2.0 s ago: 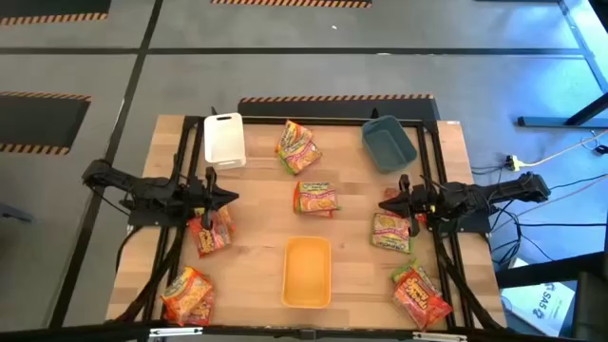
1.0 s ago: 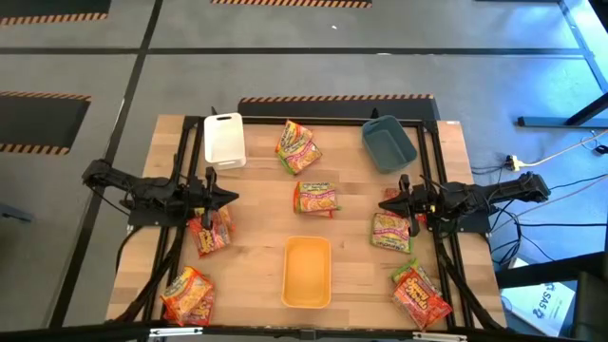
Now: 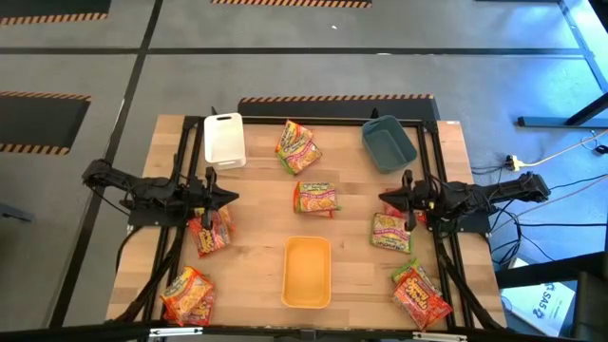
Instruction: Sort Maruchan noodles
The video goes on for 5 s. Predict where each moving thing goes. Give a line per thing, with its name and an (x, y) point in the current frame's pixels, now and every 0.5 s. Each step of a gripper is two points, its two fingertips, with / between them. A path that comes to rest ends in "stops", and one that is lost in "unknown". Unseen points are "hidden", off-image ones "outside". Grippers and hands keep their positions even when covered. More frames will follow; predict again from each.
robot's left gripper: (239, 196)/(239, 196) (233, 179)/(233, 180) (233, 169)/(234, 169) (261, 169)/(261, 170) (283, 180)/(283, 180) (293, 190)/(293, 191) (300, 196)/(300, 196) (305, 200)/(306, 201) stops
robot's right gripper: (379, 196)/(379, 196) (380, 177)/(380, 177) (373, 174)/(373, 173) (353, 180)/(353, 180) (349, 187)/(350, 183) (335, 199)/(341, 186) (336, 199)/(342, 190) (332, 202)/(337, 194) (332, 207)/(336, 198) (330, 201)/(334, 192) (328, 198)/(333, 189)

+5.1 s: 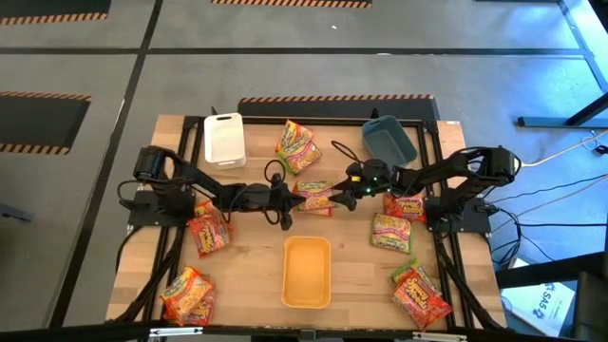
robot's left gripper: (306, 199)/(306, 200) (298, 198)/(299, 202) (296, 195)/(299, 199) (302, 199)/(305, 203) (303, 200)/(305, 203) (303, 199)/(306, 203) (306, 197)/(308, 201) (306, 199)/(307, 204) (309, 193)/(310, 199) (314, 186)/(315, 197) (321, 191)/(322, 205)
robot's right gripper: (328, 198)/(333, 188) (328, 199)/(333, 188) (331, 202)/(336, 193) (328, 199)/(334, 191) (323, 197)/(328, 189) (323, 194)/(326, 188) (323, 196)/(325, 191) (324, 196)/(325, 193) (327, 192)/(327, 188) (326, 194)/(326, 190) (323, 208)/(322, 202)

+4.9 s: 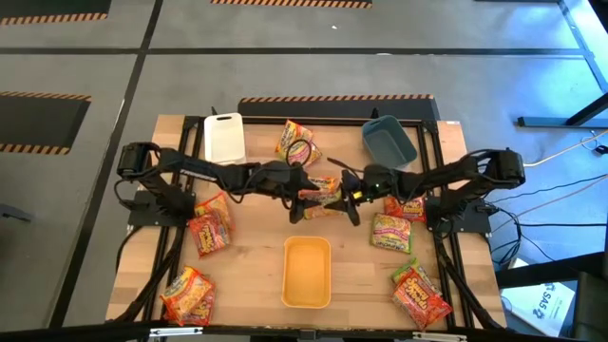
pink and green Maruchan packet: (323, 202) (321, 200) (321, 200) (321, 200) (317, 199) (289, 177) (255, 150) (233, 136) (236, 135) (243, 130) (239, 125)
white plastic basket: (224, 141) (224, 141) (224, 141) (224, 141) (224, 141) (224, 141) (224, 141) (224, 141) (230, 143) (237, 144) (238, 144)
robot's left gripper: (320, 190)/(321, 204) (318, 193)/(318, 207) (318, 195)/(318, 207) (318, 196)/(318, 205) (317, 197)/(317, 204) (293, 184)/(294, 192) (252, 156)/(256, 164) (225, 135)/(231, 141) (241, 141)/(245, 147) (244, 131)/(248, 138) (238, 122)/(242, 129)
robot's right gripper: (324, 207)/(323, 202) (320, 205)/(319, 200) (320, 205)/(319, 199) (320, 205)/(319, 199) (321, 209)/(319, 195) (333, 201)/(333, 184) (336, 204)/(336, 188) stops

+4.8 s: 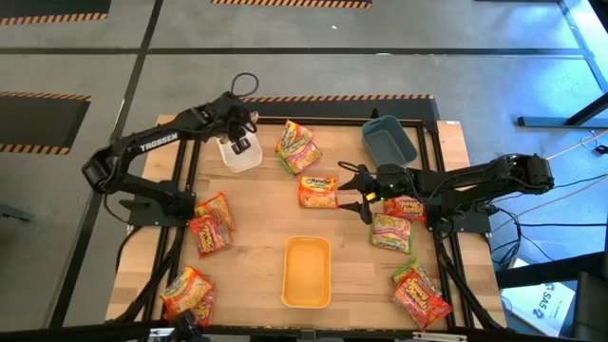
pink and green Maruchan packet: (240, 124) (237, 126) (234, 125) (229, 128) (225, 130) stops
robot's left gripper: (238, 123)/(242, 129) (239, 122)/(242, 128) (235, 120)/(239, 127) (230, 118)/(235, 126) (221, 114)/(228, 123) (244, 117)/(251, 125) (270, 149)/(276, 158) (278, 159)/(284, 168) (286, 161)/(293, 170) (288, 156)/(295, 165) (283, 139)/(291, 147)
robot's right gripper: (338, 206)/(338, 190) (338, 206)/(338, 190) (338, 207)/(338, 191) (338, 207)/(338, 191) (338, 206)/(338, 190) (338, 206)/(338, 190) (337, 199)/(340, 184) (335, 193)/(339, 179) (325, 172)/(331, 159) (318, 159)/(324, 149) (318, 160)/(324, 150)

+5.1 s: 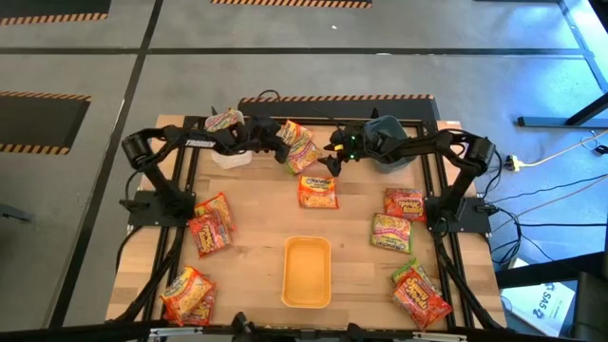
pink and green Maruchan packet: (300, 154) (308, 159) (311, 160) (312, 161) (310, 161) (306, 161) (307, 161) (308, 161) (306, 159) (297, 159) (295, 160)
robot's left gripper: (283, 140)/(291, 147) (292, 150)/(299, 156) (292, 150)/(299, 157) (294, 150)/(301, 157) (295, 151)/(301, 158) (296, 155)/(302, 162) (300, 159)/(304, 165) (306, 167)/(309, 174) (307, 160)/(311, 168) (310, 154)/(314, 161) (282, 136)/(290, 143)
robot's right gripper: (318, 160)/(324, 150) (320, 162)/(326, 151) (325, 163)/(331, 151) (329, 169)/(335, 157) (321, 169)/(327, 157) (316, 169)/(322, 155) (318, 170)/(323, 157) (316, 165)/(322, 151) stops

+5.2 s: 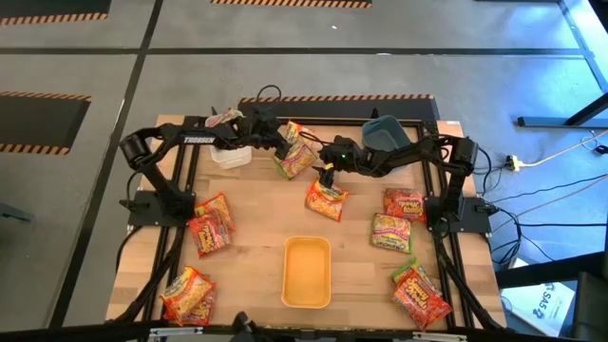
pink and green Maruchan packet: (295, 160) (295, 160) (295, 161) (301, 169) (305, 174) (305, 174) (304, 175) (303, 175) (303, 174) (305, 171) (314, 161)
robot's left gripper: (283, 139)/(292, 146) (286, 143)/(294, 151) (287, 148)/(295, 156) (299, 159)/(304, 166) (300, 164)/(305, 170) (288, 177)/(295, 188) (287, 178)/(294, 189) (290, 175)/(297, 187) (293, 175)/(300, 187) (290, 181)/(296, 193) (292, 180)/(295, 194)
robot's right gripper: (313, 166)/(318, 153) (313, 166)/(318, 153) (312, 166)/(318, 153) (312, 166)/(318, 153) (315, 160)/(321, 147) (320, 166)/(326, 157) (314, 174)/(319, 167) (311, 178)/(314, 171) (304, 179)/(306, 173) (307, 176)/(308, 173) (319, 167)/(319, 163)

